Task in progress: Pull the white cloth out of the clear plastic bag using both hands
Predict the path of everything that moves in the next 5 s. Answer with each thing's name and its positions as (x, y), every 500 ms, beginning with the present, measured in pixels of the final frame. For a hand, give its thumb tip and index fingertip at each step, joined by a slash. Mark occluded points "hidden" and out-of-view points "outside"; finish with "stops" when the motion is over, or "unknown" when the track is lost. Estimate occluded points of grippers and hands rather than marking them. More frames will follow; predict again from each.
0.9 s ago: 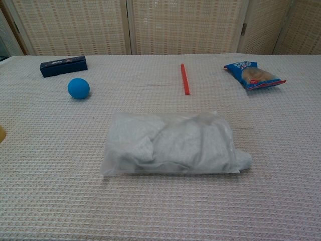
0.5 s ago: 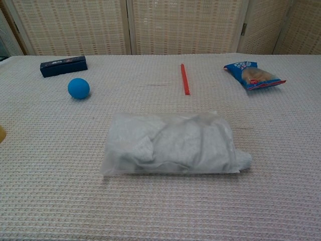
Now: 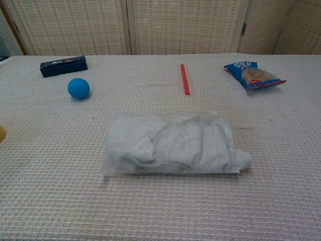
clear plastic bag: (170, 144) (170, 144) (170, 144) (170, 144) (170, 144) (170, 144) (170, 144) (170, 144) (168, 144) (165, 144) (162, 144)
white cloth: (173, 145) (173, 145) (173, 145) (173, 145) (173, 144) (174, 144) (174, 144) (173, 144) (171, 144) (169, 144) (166, 145)
left robot hand: outside outside (65, 188)/(69, 175) (85, 180)/(87, 172) (97, 188)/(98, 167) (106, 181)/(104, 162) (106, 174)/(102, 161) (106, 166)/(100, 162) (102, 166)/(96, 163) (98, 162)/(92, 159) (94, 158)/(88, 155)
right robot hand: outside outside outside outside outside outside outside outside outside (287, 156)/(272, 136) (260, 166)/(247, 148)

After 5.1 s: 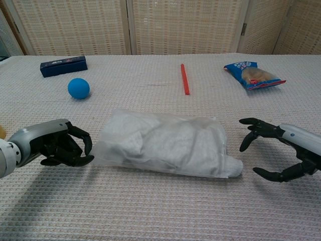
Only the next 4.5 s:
clear plastic bag: (161, 144) (161, 143) (160, 142) (159, 142) (157, 141) (143, 139) (111, 130) (78, 131) (77, 135) (79, 137)
white cloth: (166, 145) (165, 144) (165, 144) (166, 144) (176, 144) (204, 147) (236, 148) (270, 147) (278, 149) (278, 150)
left robot hand: (93, 157)/(87, 154) (94, 155)/(88, 152) (91, 150)/(84, 148) (90, 149)/(83, 147) (87, 148)/(80, 146) (74, 142)/(67, 139) (44, 127)/(38, 124) (10, 120)/(6, 117) (8, 121)/(4, 118) outside
right robot hand: (253, 169)/(241, 151) (241, 167)/(234, 159) (242, 157)/(235, 162) (249, 151)/(243, 162) (267, 140)/(261, 154) (295, 126)/(288, 140) outside outside outside outside

